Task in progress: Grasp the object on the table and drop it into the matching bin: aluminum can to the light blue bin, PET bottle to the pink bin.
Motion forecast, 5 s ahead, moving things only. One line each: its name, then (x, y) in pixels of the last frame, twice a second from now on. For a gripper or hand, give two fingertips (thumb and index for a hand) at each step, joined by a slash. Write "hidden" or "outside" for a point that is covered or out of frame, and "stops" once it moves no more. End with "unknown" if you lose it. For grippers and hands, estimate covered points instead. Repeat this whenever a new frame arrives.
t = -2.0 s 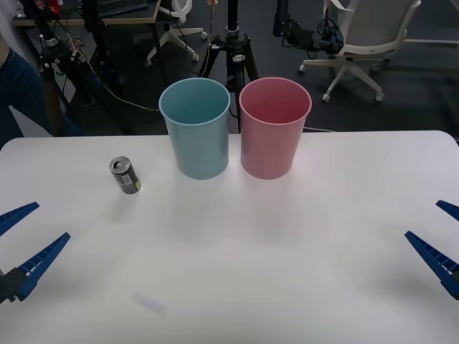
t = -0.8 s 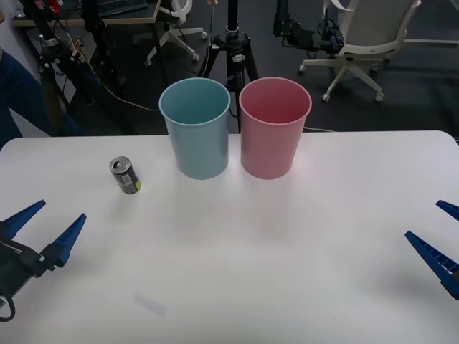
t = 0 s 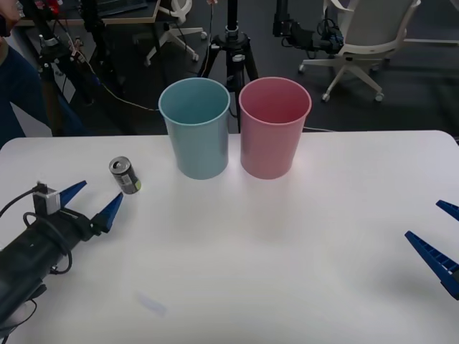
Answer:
black and silver aluminum can: (125, 175) (125, 175) (125, 175) (125, 175) (124, 175) (117, 173) (107, 173) (100, 167) (103, 143) (119, 112) (150, 83)
human hand: (2, 16)/(9, 28) (4, 10)/(15, 27) (5, 9)/(18, 25) (6, 8)/(19, 22) (6, 7)/(20, 20) (4, 6)/(15, 18) (2, 5)/(9, 15) (1, 4)/(4, 12) outside outside outside
robot's left gripper: (120, 194)/(86, 183) (130, 185)/(96, 177) (140, 178)/(105, 171) (145, 171)/(111, 166) (137, 169)/(121, 167) (129, 165)/(128, 165) (112, 164)/(110, 164) (109, 159)/(107, 158) (113, 133)/(111, 132) (133, 92)/(131, 90) (170, 59)/(168, 58)

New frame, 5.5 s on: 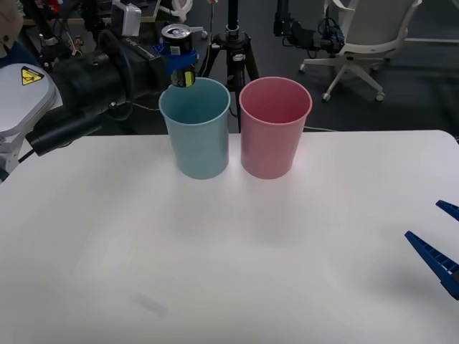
black and silver aluminum can: (179, 56) (187, 57) (195, 57) hidden hidden hidden hidden hidden hidden hidden hidden
robot's left gripper: (194, 47)/(192, 46) (202, 51)/(200, 50) (209, 53)/(199, 48) (221, 60)/(187, 41) (222, 58)/(188, 40) (199, 61)/(165, 40) (156, 85)/(125, 60) (125, 130)/(95, 109) (100, 175)/(68, 155) (74, 214)/(40, 194) (64, 239)/(27, 218)

